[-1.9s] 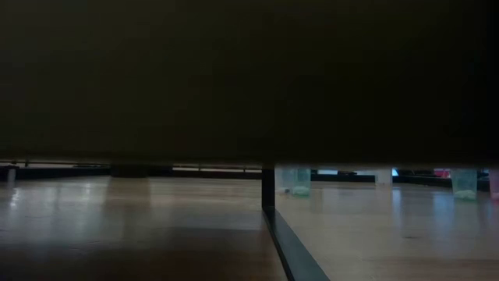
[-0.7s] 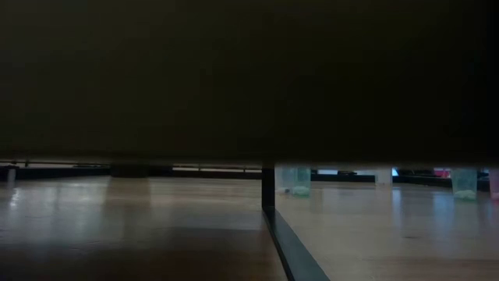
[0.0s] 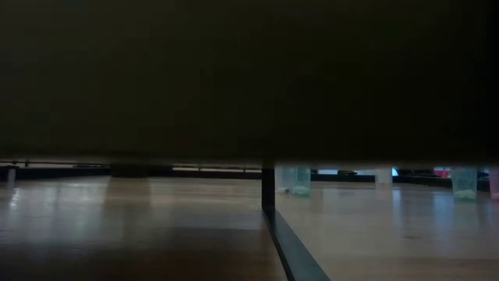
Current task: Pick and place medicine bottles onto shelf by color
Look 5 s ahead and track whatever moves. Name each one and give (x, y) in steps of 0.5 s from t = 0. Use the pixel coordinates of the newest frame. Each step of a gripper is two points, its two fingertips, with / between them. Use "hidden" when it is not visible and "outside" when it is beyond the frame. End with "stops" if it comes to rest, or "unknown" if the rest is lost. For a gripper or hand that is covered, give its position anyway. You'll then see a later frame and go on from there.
green medicine bottle: (298, 174) (298, 174) (284, 186) stops

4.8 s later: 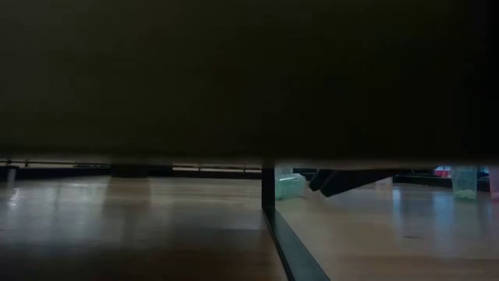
green medicine bottle: (286, 187) (281, 187) (278, 187) (278, 187) (278, 187) (278, 187) (278, 187) (278, 187) (263, 186) stops
black robot gripper: (324, 194)/(312, 188) (315, 189)/(305, 184) (309, 186)/(300, 181) outside outside outside (267, 173)/(260, 168) (270, 173)/(264, 168) (277, 178)/(284, 180) (276, 181)/(287, 186) (274, 182)/(285, 187)

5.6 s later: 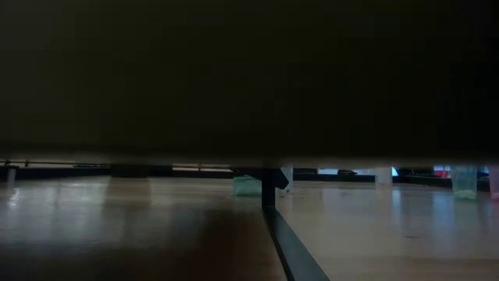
shelf with black metal frame: (249, 94) (249, 94) (248, 94) (244, 94) (240, 94) stops
black robot gripper: (274, 182)/(285, 187) (273, 183)/(284, 188) (270, 183)/(279, 188) (269, 183)/(275, 188) (269, 184)/(274, 188) outside outside outside outside outside outside

